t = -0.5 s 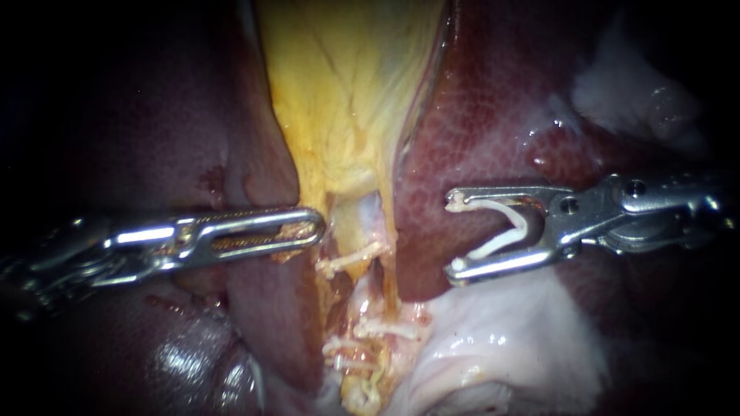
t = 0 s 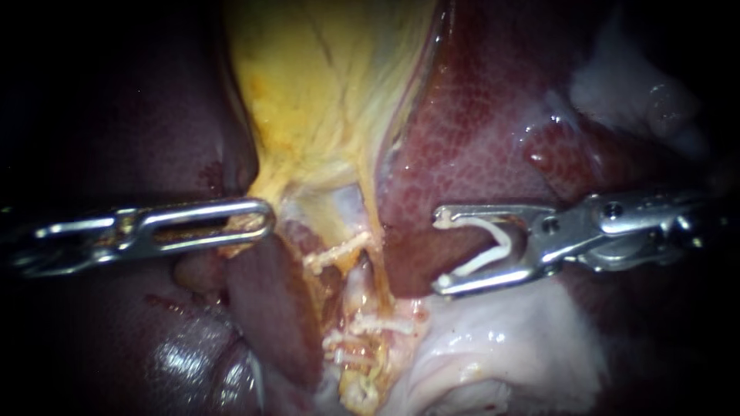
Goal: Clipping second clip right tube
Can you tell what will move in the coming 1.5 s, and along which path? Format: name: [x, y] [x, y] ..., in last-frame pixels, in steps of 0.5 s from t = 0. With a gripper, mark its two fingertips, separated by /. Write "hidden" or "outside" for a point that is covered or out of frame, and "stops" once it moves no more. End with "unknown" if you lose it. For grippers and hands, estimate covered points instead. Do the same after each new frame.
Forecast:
white surgical clip: [476, 250] [405, 276] [383, 314] [372, 310]
left gripper: [273, 214]/[269, 226] [247, 208]/[244, 221] stops
right gripper: [436, 215]/[435, 289] [379, 247]/[370, 306] [362, 287]/[345, 346] [348, 297]/[339, 328]

